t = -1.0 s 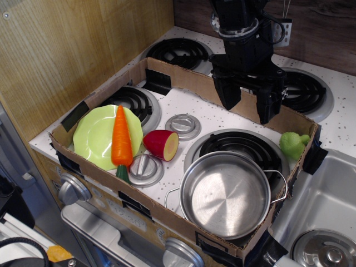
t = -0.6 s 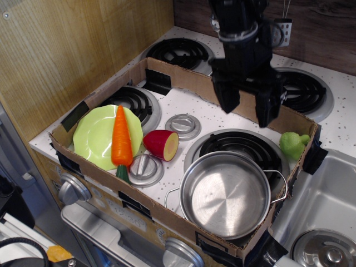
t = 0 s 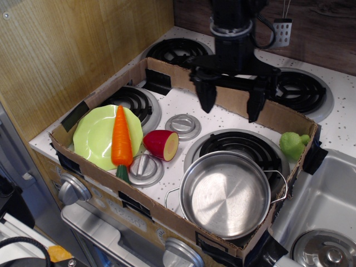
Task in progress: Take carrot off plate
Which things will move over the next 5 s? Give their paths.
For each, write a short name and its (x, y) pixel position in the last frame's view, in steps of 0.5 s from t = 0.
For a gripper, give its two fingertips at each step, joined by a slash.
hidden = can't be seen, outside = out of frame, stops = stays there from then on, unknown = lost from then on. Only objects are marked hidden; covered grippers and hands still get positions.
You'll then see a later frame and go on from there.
orange toy carrot: (122, 145) (122, 145) (122, 145) (122, 145) (122, 145) (119, 145) (120, 140) (129, 129) (170, 93) (234, 96) (247, 122)
black robot gripper: (207, 112)/(252, 122) (167, 124)/(212, 128) (127, 135)/(173, 135) (96, 146)/(141, 141) (98, 154)/(141, 146) (102, 150)/(133, 145) (104, 143)/(133, 138) (114, 130)/(141, 125) (154, 93)/(181, 87) (214, 99)/(236, 89) (228, 126)/(251, 115)

